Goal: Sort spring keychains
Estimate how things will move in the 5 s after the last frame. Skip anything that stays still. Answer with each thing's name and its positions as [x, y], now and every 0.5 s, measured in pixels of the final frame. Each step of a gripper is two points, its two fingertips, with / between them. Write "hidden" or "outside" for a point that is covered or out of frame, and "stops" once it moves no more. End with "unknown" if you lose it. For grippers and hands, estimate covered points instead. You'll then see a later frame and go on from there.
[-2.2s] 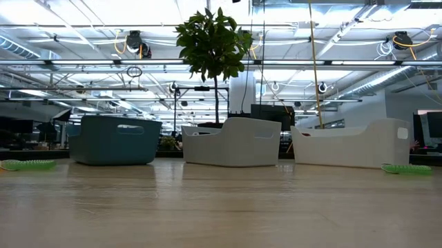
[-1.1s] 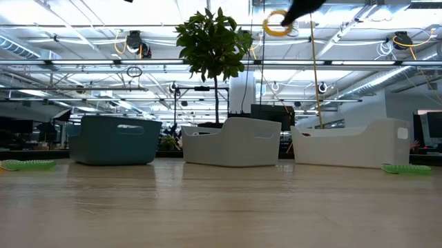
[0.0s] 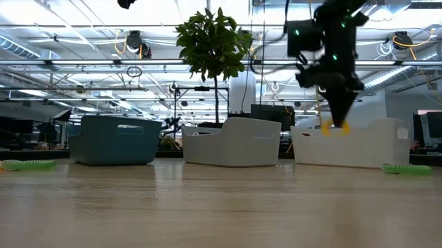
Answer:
robot's left gripper: outside outside outside outside outside outside [96, 32]/[87, 16] [63, 54]/[47, 44] [19, 115]/outside [8, 150]/outside [3, 169]/outside
robot's right gripper: [338, 121]/[338, 121] [347, 138]/[351, 135] [335, 133]/[341, 128] [272, 59]/[281, 72] outside outside outside outside outside outside outside

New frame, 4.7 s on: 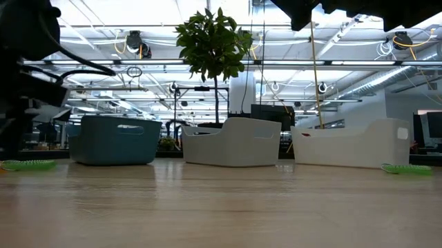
orange spring keychain: [1, 167] [6, 163] [12, 159] [23, 150] [57, 119] [100, 83] [159, 37] [206, 1] hidden hidden hidden
green spring keychain: [28, 165] [37, 165] [46, 165] [53, 165] stops
robot's left gripper: [9, 162]/outside outside outside [23, 153]/[23, 153] [52, 122]/[52, 122] [128, 91]/[128, 91] [190, 35]/[190, 35] outside outside outside outside

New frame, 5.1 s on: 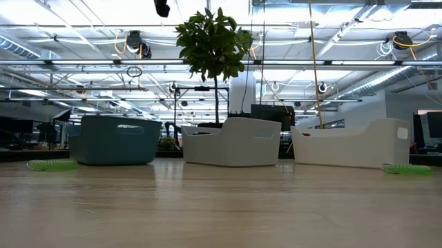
orange spring keychain: hidden hidden hidden hidden hidden [296, 5] [327, 62] [332, 99] hidden hidden hidden
robot's left gripper: outside outside outside outside outside [175, 44]/[173, 28] [162, 58]/[156, 41] [161, 58]/[155, 40] [160, 58]/[155, 40] [156, 61]/[149, 42] [154, 62]/[147, 44]
robot's right gripper: outside outside outside outside outside [294, 0]/[294, 0] [323, 58]/[323, 58] [329, 103]/[329, 103] [339, 141]/[339, 141] [331, 137]/[335, 137] [318, 113]/[324, 117]

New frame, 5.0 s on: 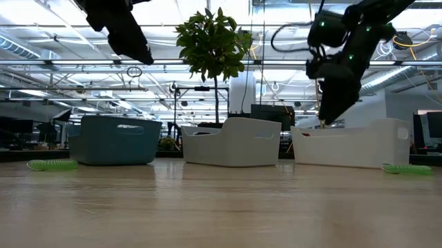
green spring keychain: [407, 169] [407, 169] [407, 169] [407, 169] [407, 169] [407, 169] [407, 169] [406, 169] [406, 169] [403, 146] [374, 70]
white plastic bin: [351, 144] [351, 144] [351, 144] [351, 144] [351, 144] [351, 144] [345, 144] [338, 145] stops
robot's left gripper: [154, 62]/[147, 44] [137, 65]/[127, 44] [130, 63]/[117, 39] [129, 64]/[116, 40] [128, 64]/[115, 40] [127, 64]/[113, 39] [127, 64]/[112, 40] [126, 64]/[112, 40] [126, 64]/[112, 40] [127, 64]/[113, 40] [149, 43]/[133, 15]
robot's right gripper: [318, 113]/[324, 117] [291, 65]/[293, 78] [318, 39]/[310, 58] [370, 75]/[354, 88] [407, 117]/[384, 121] [434, 149]/[405, 149] [419, 156]/[396, 154] [420, 165]/[402, 164] [413, 165]/[411, 165] [407, 144]/[407, 144] [374, 45]/[374, 45]

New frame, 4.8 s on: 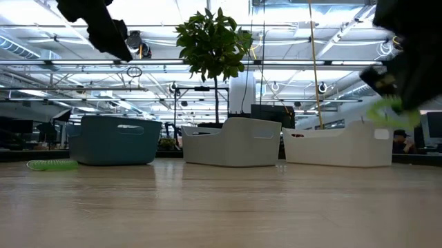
green spring keychain: [394, 113] [344, 5] hidden hidden hidden hidden hidden hidden [151, 1] [146, 25] [121, 77]
robot's left gripper: [134, 58]/[119, 33] [167, 18]/outside outside outside outside outside outside outside outside [153, 20]/[153, 20] [131, 76]/[131, 76]
robot's right gripper: [393, 96]/[393, 96] outside outside outside outside outside outside outside outside outside/[256, 6] outside/[275, 8]

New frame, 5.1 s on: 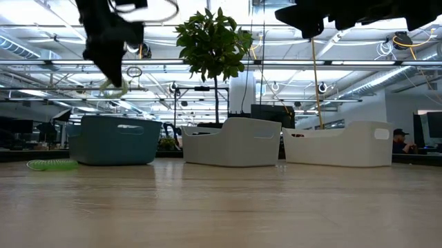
green spring keychain: [114, 88] [112, 127] hidden hidden hidden hidden hidden hidden hidden hidden hidden
robot's left gripper: [120, 89]/[121, 89] [113, 126]/[114, 126] [111, 145]/[112, 145] [106, 145]/[114, 146] [120, 120]/[135, 112] [148, 46]/[148, 14] outside outside outside outside outside
robot's right gripper: outside/[276, 9] outside outside outside outside outside outside outside outside outside outside

